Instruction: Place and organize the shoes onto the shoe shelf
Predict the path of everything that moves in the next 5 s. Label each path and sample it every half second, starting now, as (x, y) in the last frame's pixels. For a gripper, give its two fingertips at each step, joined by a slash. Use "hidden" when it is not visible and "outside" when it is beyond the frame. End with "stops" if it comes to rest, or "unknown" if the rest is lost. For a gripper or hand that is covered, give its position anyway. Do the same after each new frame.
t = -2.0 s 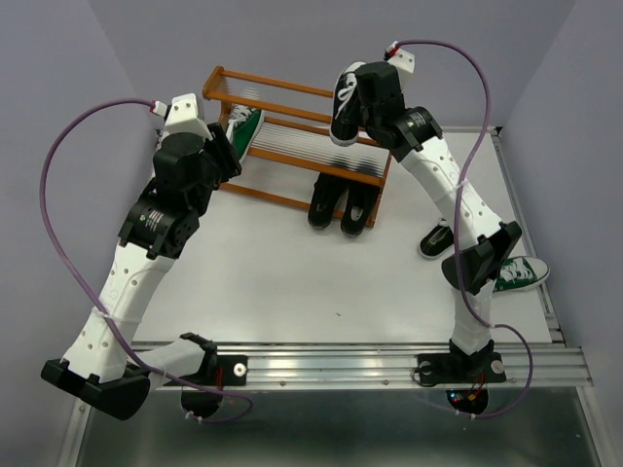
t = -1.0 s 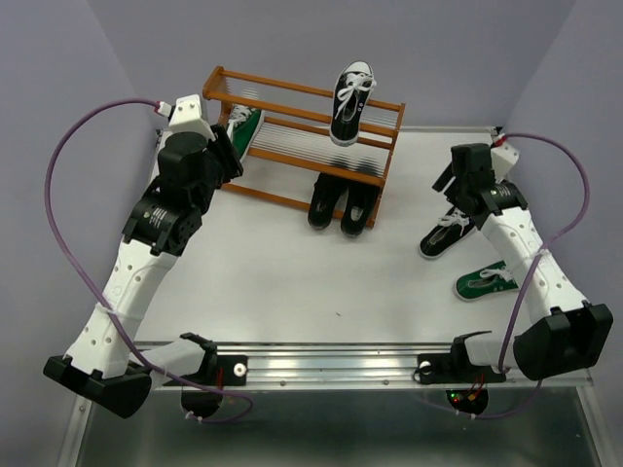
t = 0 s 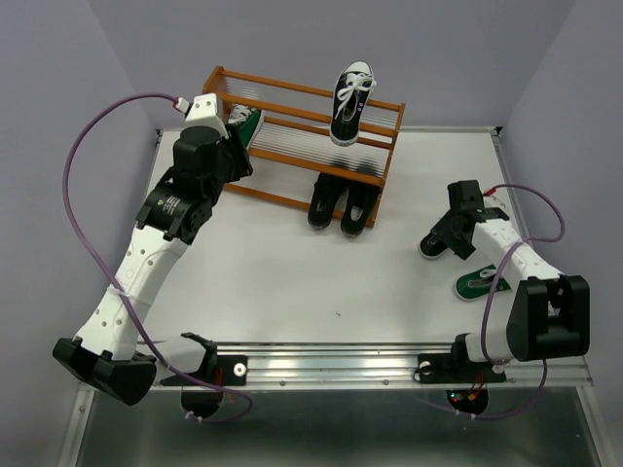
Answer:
black sneaker with white laces: (454, 225) (454, 226) (458, 211) (467, 161) (449, 89) (394, 99) (390, 102) (384, 102) (380, 100) stops
robot's left gripper: (229, 154)/(247, 152) (230, 154)/(249, 152) (228, 155)/(247, 152) (223, 154)/(241, 151) (220, 154)/(239, 151) (216, 154)/(235, 150) (216, 158)/(235, 155) (213, 157)/(231, 154) stops
robot's right gripper: (439, 237)/(456, 252) (439, 242)/(454, 254) (451, 247)/(451, 247) (476, 182)/(476, 182) (433, 115)/(433, 115) (398, 130)/(398, 130) (394, 132)/(394, 132) (387, 131)/(387, 131) (382, 127)/(382, 127) stops

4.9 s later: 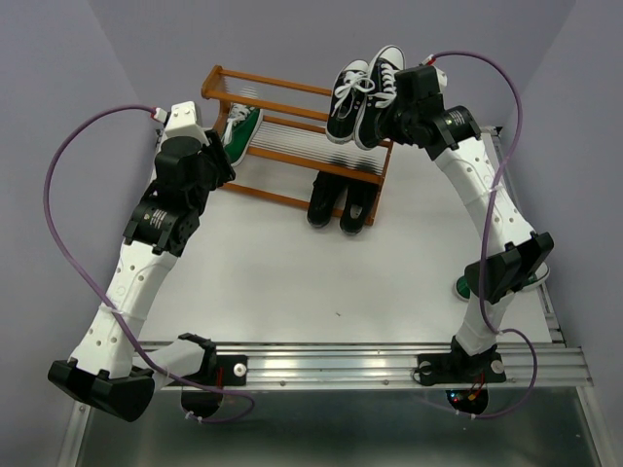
robot's left gripper: (209, 159)/(227, 155) (211, 160)/(229, 157) (211, 160)/(229, 157) (209, 160)/(228, 157) (216, 160)/(234, 156) (285, 118)/(309, 117) (321, 113)/(348, 118) (325, 122)/(348, 128) (336, 120)/(336, 120) (326, 114)/(327, 114) (322, 113)/(324, 113)
robot's right gripper: (384, 127)/(384, 127) (387, 128)/(387, 128) (390, 129)/(390, 129) (382, 115)/(397, 123) (378, 108)/(399, 118) (377, 103)/(401, 115) (376, 102)/(402, 114) (377, 103)/(400, 114) (380, 108)/(397, 116) (382, 108)/(395, 115) (384, 109)/(392, 113)

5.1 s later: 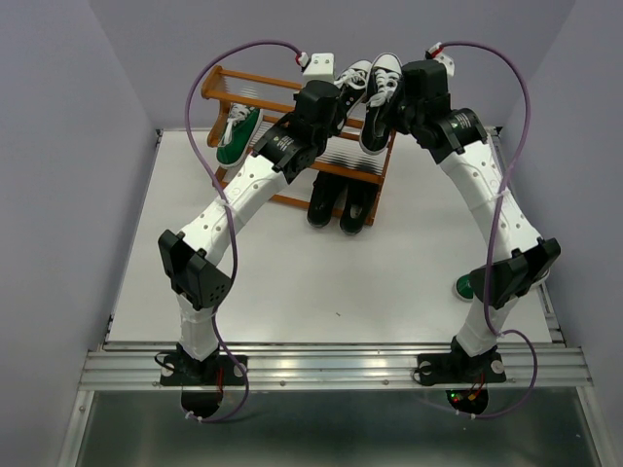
black sneaker with white laces: (343, 98) (342, 97) (337, 96) (336, 96) (336, 96) (336, 96) (336, 95) (331, 95) (330, 98) stops
robot's left gripper: (322, 113)/(324, 113) (322, 113)/(323, 112) (315, 112)/(316, 112) (317, 113)/(318, 112) (317, 113)/(318, 112) (317, 113)/(318, 112) (314, 112)/(316, 111) (312, 111)/(314, 111) (313, 116)/(314, 116) (310, 112)/(325, 110) (300, 112)/(333, 108)
robot's right gripper: (384, 110)/(391, 113) (389, 111)/(389, 111) (390, 109)/(390, 109) (382, 107)/(385, 108) (381, 105)/(390, 110) (387, 109)/(387, 109) (397, 108)/(397, 108) (398, 108)/(398, 108) (377, 102)/(389, 110) (385, 82)/(412, 101) (434, 124)/(466, 145)

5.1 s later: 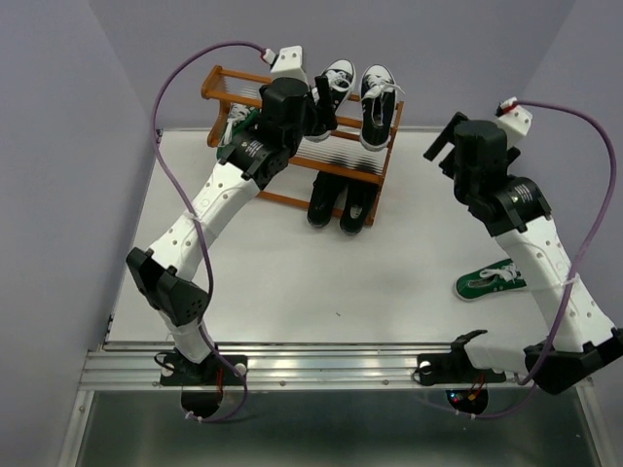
green sneaker with white laces: (501, 278) (501, 278) (501, 278) (501, 278) (482, 272) (431, 266) (398, 275) stops
robot's left gripper: (298, 110)/(331, 107) (245, 113)/(282, 107) (256, 157)/(290, 153) (257, 159)/(290, 155) (254, 158)/(287, 153) (249, 152)/(283, 147) (265, 175)/(293, 174) (324, 247)/(347, 256) (363, 265)/(378, 275) (366, 273)/(378, 284) (365, 278)/(376, 289)
robot's right gripper: (440, 144)/(473, 164) (443, 234)/(471, 259) (466, 257)/(488, 285) (462, 270)/(469, 278) (453, 260)/(453, 260) (388, 266)/(388, 266) (355, 262)/(384, 271) (426, 217)/(454, 238) (447, 210)/(476, 232) stops

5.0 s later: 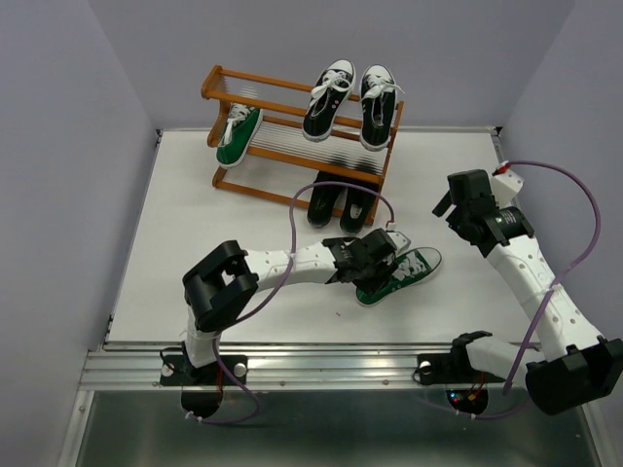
green sneaker with white laces: (398, 275) (397, 277) (380, 278) (310, 237) (276, 195) (272, 165) (273, 152) (270, 142) stops
robot's left gripper: (365, 278)/(376, 289) (367, 281)/(367, 281) (347, 276)/(347, 276) (281, 256)/(281, 256) (252, 213)/(252, 213) (251, 181)/(251, 181) (253, 166)/(253, 166) (247, 155)/(247, 155) (244, 150)/(257, 148) (235, 144)/(250, 141) (212, 158)/(229, 156)
robot's right gripper: (448, 210)/(478, 232) (447, 210)/(477, 231) (446, 208)/(477, 229) (444, 207)/(475, 228) (444, 207)/(475, 227) (444, 207)/(475, 227) (444, 208)/(475, 227) (444, 208)/(475, 228) (443, 208)/(474, 227) (440, 208)/(471, 228) (431, 207)/(462, 226)

